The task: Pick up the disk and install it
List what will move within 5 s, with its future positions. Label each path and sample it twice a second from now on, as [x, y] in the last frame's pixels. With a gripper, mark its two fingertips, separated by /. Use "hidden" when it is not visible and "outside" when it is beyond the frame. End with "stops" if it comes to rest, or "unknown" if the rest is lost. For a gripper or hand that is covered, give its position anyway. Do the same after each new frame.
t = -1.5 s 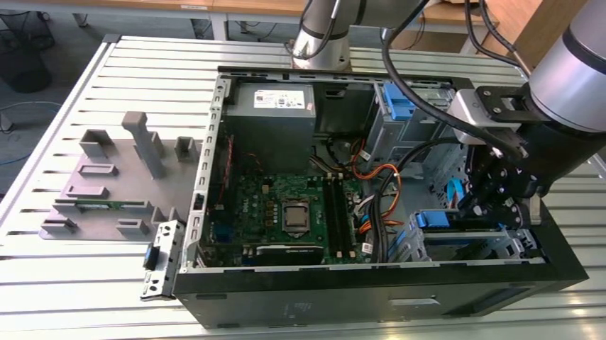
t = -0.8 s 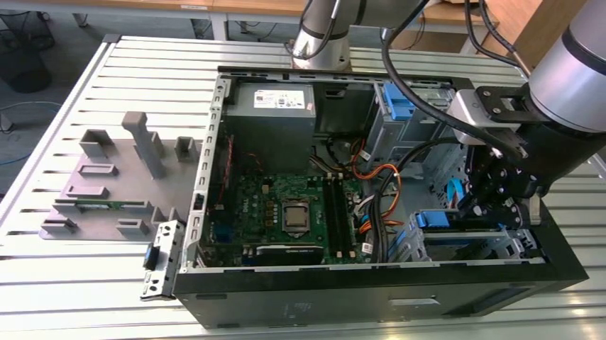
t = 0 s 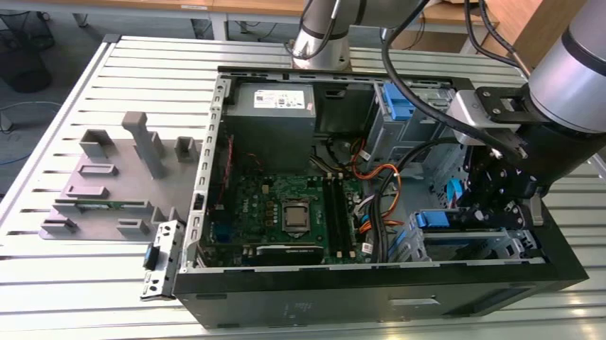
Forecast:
gripper: [468, 204]/[473, 218] [468, 204]/[474, 218] [472, 200]/[477, 214] [472, 199]/[478, 214] [478, 199]/[484, 213] [483, 199]/[489, 213] [484, 198]/[490, 212] [485, 197]/[491, 211] stops

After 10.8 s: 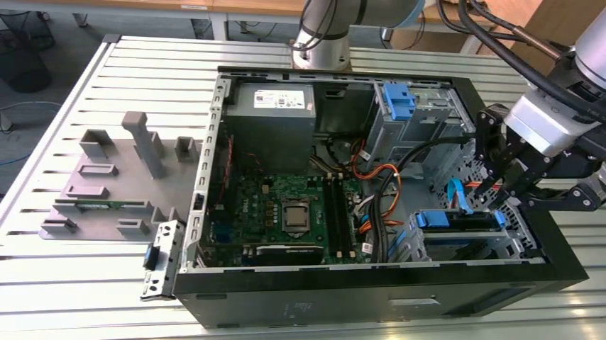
gripper: [485, 190]/[498, 203] [485, 191]/[498, 204] [489, 191]/[502, 204] [493, 191]/[506, 204] [496, 191]/[509, 204] [496, 189]/[509, 202] [493, 185]/[505, 198] [491, 183]/[504, 196] [492, 183]/[504, 195] stops

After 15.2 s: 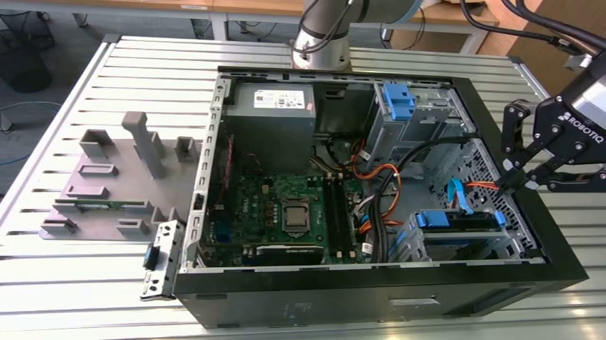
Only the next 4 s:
gripper: [504, 182]/[511, 189] [504, 182]/[511, 188] [505, 183]/[510, 187] [507, 182]/[511, 185] [503, 182]/[507, 185] [494, 182]/[499, 186] [491, 183]/[495, 187] stops

